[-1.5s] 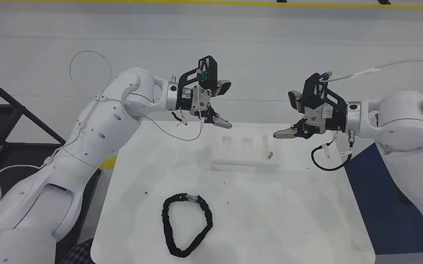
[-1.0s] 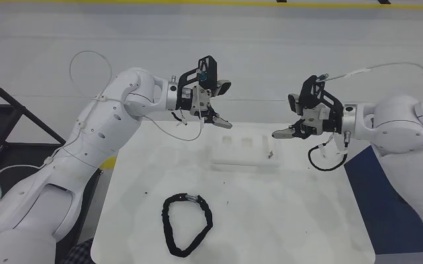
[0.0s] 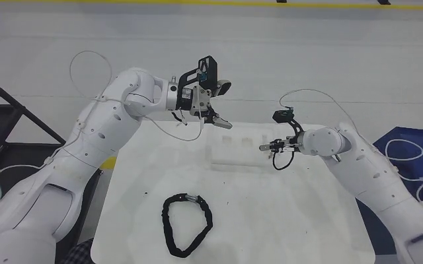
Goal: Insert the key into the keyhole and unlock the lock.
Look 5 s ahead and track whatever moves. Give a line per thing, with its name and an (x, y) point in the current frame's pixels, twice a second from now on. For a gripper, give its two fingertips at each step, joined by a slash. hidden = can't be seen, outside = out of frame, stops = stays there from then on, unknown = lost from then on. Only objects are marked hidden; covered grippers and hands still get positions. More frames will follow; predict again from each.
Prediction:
small metal key: (270, 155) (270, 155) (270, 155) (270, 155) (269, 145) (269, 135) (277, 128) (283, 126) stops
robot's left gripper: (229, 85)/(231, 129) (229, 85)/(231, 129) (229, 85)/(231, 129) (229, 85)/(231, 129) (229, 85)/(231, 129) (229, 85)/(231, 129) (229, 85)/(231, 129) (229, 85)/(231, 129) (229, 110)/(227, 152) (229, 155)/(220, 193) (215, 159)/(208, 195)
robot's right gripper: (258, 148)/(284, 143) (255, 158)/(278, 152) (261, 156)/(274, 153) (268, 156)/(270, 156) (269, 147)/(269, 147) (268, 136)/(269, 136) (276, 127)/(276, 127) (284, 124)/(284, 124) stops

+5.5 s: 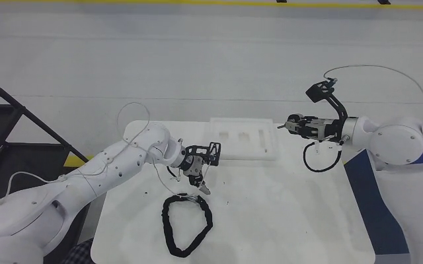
small metal key: (284, 126) (284, 126) (284, 126) (284, 126) (284, 126) (282, 128) (277, 134) (272, 141) (267, 148) (260, 156) (256, 153)
black chain lock: (186, 223) (186, 223) (186, 223) (186, 223) (187, 223) (199, 204) (212, 192) (224, 184) (237, 176) (244, 174) (245, 172)
robot's left gripper: (215, 159)/(208, 195) (191, 164)/(184, 200) (193, 178)/(181, 214) (195, 182)/(184, 213) (193, 197)/(193, 198) (205, 177)/(205, 178) (227, 162)/(227, 163) (239, 159)/(239, 161) (240, 160)/(240, 162) (246, 161)/(246, 162) (246, 154)/(247, 155)
robot's right gripper: (284, 124)/(284, 124) (284, 124)/(284, 124) (284, 124)/(284, 124) (284, 124)/(284, 124) (284, 124)/(284, 124) (283, 125)/(283, 125) (270, 143)/(270, 143) (267, 143)/(267, 143) (267, 146)/(268, 146) (259, 155)/(259, 154) (256, 151)/(256, 151)

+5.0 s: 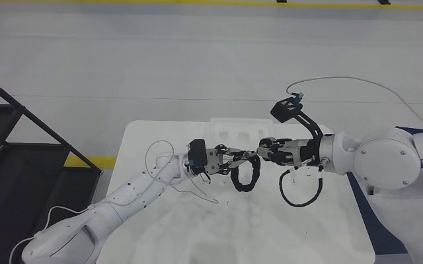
small metal key: (256, 153) (255, 152) (254, 152) (252, 152) (251, 152) (251, 153) (257, 162) (253, 157) (250, 160) (249, 164) (248, 166)
black chain lock: (245, 172) (245, 172) (245, 172) (244, 172) (244, 172) (244, 175) (244, 184) (232, 180) (226, 184) (226, 187) (225, 188)
robot's left gripper: (246, 154)/(247, 155) (248, 154)/(248, 155) (248, 154)/(248, 155) (248, 153)/(249, 155) (249, 153)/(249, 154) (248, 154)/(249, 156) (254, 166)/(254, 167) (243, 158)/(243, 159) (239, 169)/(239, 170) (237, 172)/(237, 173) (236, 172)/(236, 173)
robot's right gripper: (256, 151)/(256, 151) (254, 149)/(254, 149) (253, 148)/(254, 148) (250, 149)/(251, 149) (248, 150)/(248, 150) (241, 150)/(253, 142) (251, 168)/(272, 129) (256, 186)/(267, 141) (256, 187)/(265, 139) (253, 184)/(255, 145) (249, 169)/(249, 163)

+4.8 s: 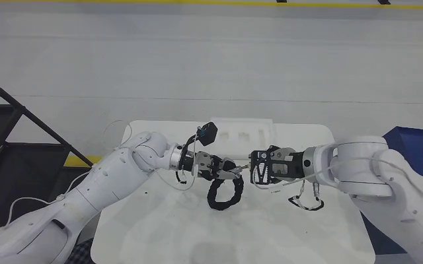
small metal key: (248, 166) (247, 166) (247, 167) (246, 164) (247, 165) (241, 169) (235, 174) (233, 183) (232, 186) (231, 189) (231, 191)
black chain lock: (225, 189) (225, 187) (227, 189) (231, 191) (235, 193) (230, 195) (225, 197) (223, 199) stops
robot's left gripper: (236, 173)/(236, 174) (237, 173)/(237, 174) (240, 174)/(240, 175) (241, 174)/(241, 175) (239, 173)/(239, 174) (229, 171)/(230, 172) (224, 180)/(224, 181) (222, 187)/(222, 188) (222, 178)/(224, 198) (225, 125)/(230, 159) (218, 87)/(223, 125)
robot's right gripper: (250, 173)/(251, 157) (245, 167)/(245, 166) (246, 167)/(246, 166) (244, 164)/(244, 163) (246, 168)/(252, 157) (256, 171)/(274, 138) (259, 172)/(278, 139) (259, 174)/(277, 140) (253, 174)/(270, 139) (262, 161)/(274, 122) (279, 141)/(284, 102)

